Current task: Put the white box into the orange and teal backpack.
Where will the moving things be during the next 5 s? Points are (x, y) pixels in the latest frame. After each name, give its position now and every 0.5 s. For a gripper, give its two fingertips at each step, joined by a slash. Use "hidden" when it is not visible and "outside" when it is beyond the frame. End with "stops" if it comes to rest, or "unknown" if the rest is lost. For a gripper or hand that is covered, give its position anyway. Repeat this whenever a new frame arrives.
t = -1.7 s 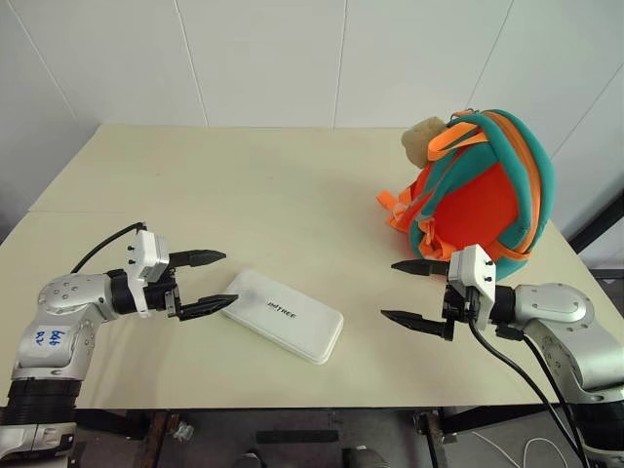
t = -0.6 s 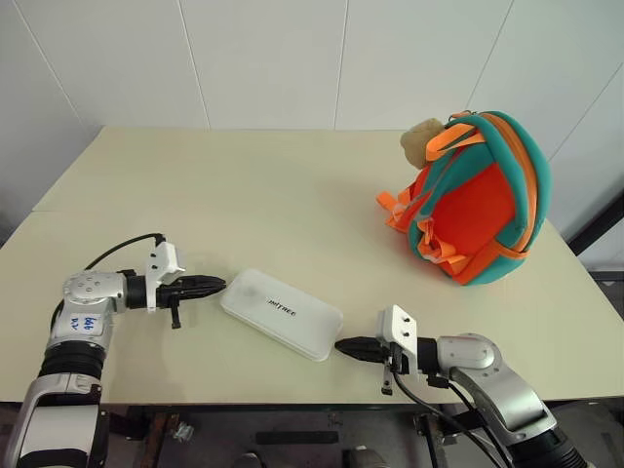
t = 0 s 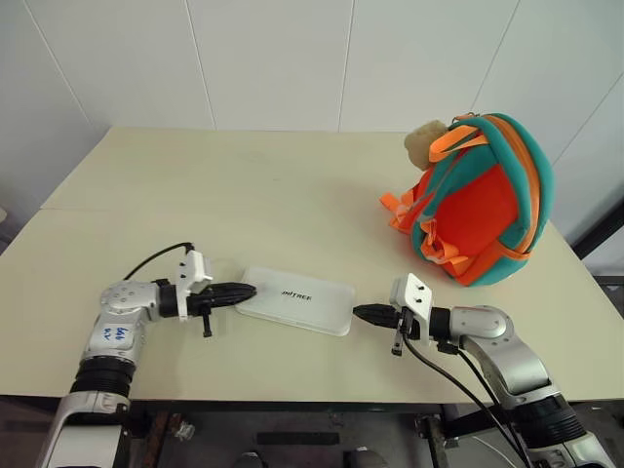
white plastic box: (295, 300) (294, 300) (296, 300) (306, 298) (314, 296) (314, 296) (314, 296) (311, 297) (306, 297) (306, 295) (295, 288)
left gripper: (255, 288)/(256, 292) (234, 275)/(235, 279) (231, 272)/(232, 276) (250, 282)/(251, 287) (253, 288)/(254, 291) (246, 293)/(244, 296) (239, 298)/(234, 300) (259, 293)/(252, 297) (278, 294)/(270, 300) (285, 296)/(278, 301) (277, 296)/(270, 300)
right gripper: (353, 309)/(353, 312) (357, 306)/(357, 309) (360, 304)/(360, 307) (365, 298)/(365, 301) (371, 291)/(371, 297) (375, 296)/(373, 315) (378, 301)/(374, 332) (371, 294)/(363, 326) (363, 291)/(352, 324) (371, 283)/(358, 316) (417, 240)/(394, 264)

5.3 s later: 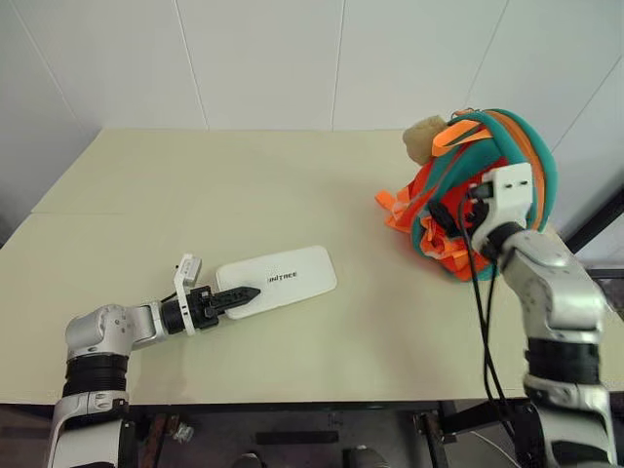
white plastic box: (277, 282) (265, 283) (225, 269) (212, 274) (196, 246) (255, 230) (290, 223) hidden hidden hidden hidden
orange and teal backpack: (481, 195) (460, 187) (411, 192) (355, 238) (361, 239) (366, 241) (365, 242) (362, 242) stops
beige plush zipper charm: (427, 140) (420, 133) (334, 165) (293, 245) (302, 252) (299, 255) (288, 260) (278, 257) (281, 254) (299, 250) (290, 240)
left gripper: (261, 291)/(255, 295) (252, 294)/(246, 299) (215, 283)/(210, 289) (197, 289)/(192, 294) (181, 270)/(176, 276) (230, 251)/(228, 255) (274, 234)/(278, 246) (311, 222)/(314, 236) (263, 223)/(263, 266) (279, 218)/(283, 269) (273, 218)/(278, 254)
right gripper: (464, 190)/(430, 203) (417, 163)/(390, 172) (337, 193)/(330, 190) (344, 284)/(339, 288) (340, 282)/(338, 286) (336, 283)/(334, 286) (332, 283)/(329, 286) stops

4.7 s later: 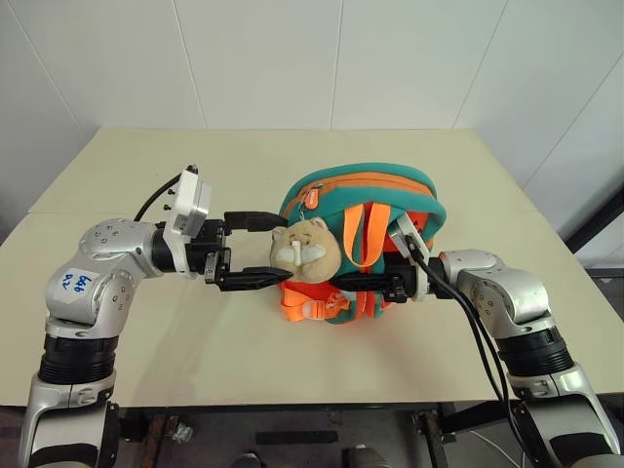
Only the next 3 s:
beige plush zipper charm: (305, 252) (279, 233) (269, 237) (267, 255) (266, 274) (266, 271) (264, 262)
left gripper: (289, 221)/(294, 274) (263, 216)/(267, 241) (254, 228)/(257, 240) (256, 250)/(259, 260) (259, 272)/(261, 281) (247, 277)/(253, 301) (232, 273)/(243, 312)
right gripper: (331, 280)/(329, 282) (331, 279)/(328, 282) (331, 279)/(328, 282) (331, 279)/(328, 282) (331, 279)/(329, 282) (369, 271)/(361, 292) (415, 267)/(403, 307)

